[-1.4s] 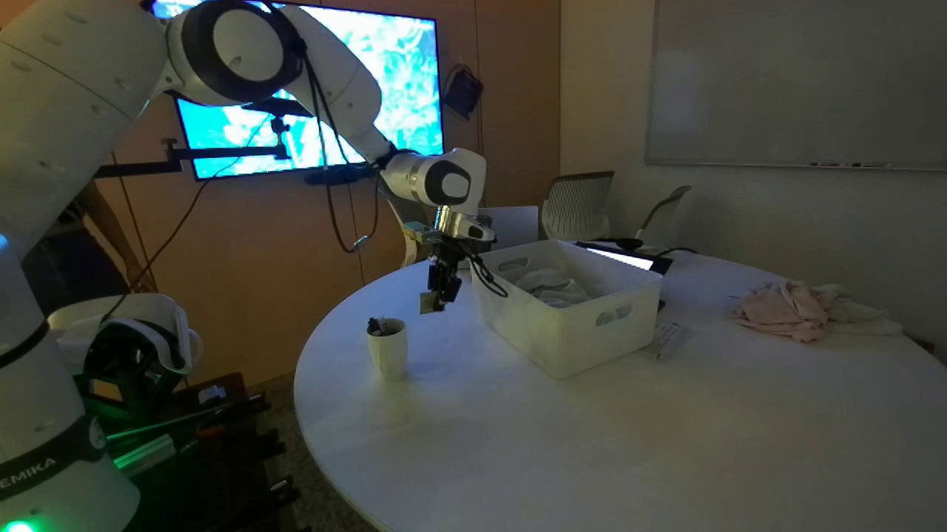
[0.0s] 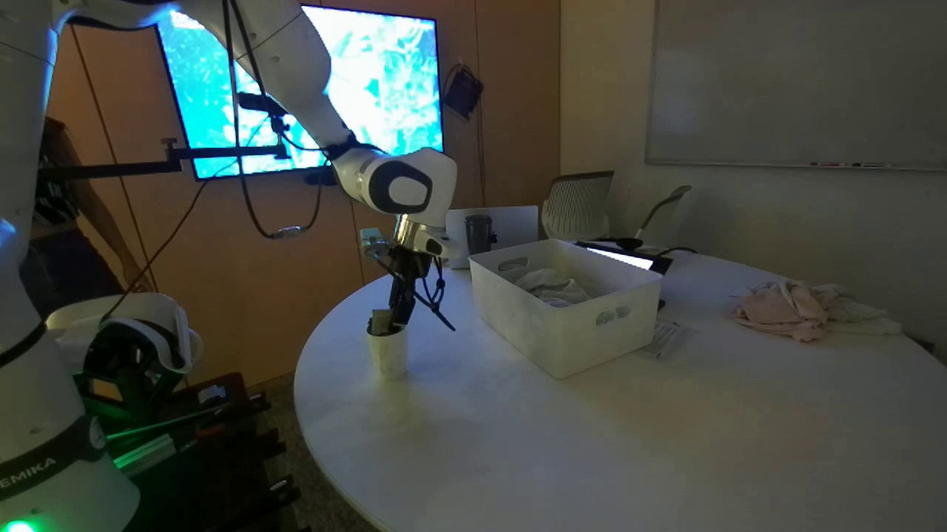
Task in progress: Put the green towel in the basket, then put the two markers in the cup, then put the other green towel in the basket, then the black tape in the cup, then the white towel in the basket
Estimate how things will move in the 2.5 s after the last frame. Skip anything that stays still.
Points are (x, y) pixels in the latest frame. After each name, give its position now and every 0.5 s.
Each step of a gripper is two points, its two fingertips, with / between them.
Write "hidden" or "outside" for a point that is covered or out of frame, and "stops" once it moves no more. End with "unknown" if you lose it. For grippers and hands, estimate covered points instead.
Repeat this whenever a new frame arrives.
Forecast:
gripper: (394, 334)/(393, 331) (394, 337)/(394, 335) (397, 337)/(396, 331) (400, 322)/(397, 311) (387, 275)/(382, 261) (351, 224)/(350, 215)

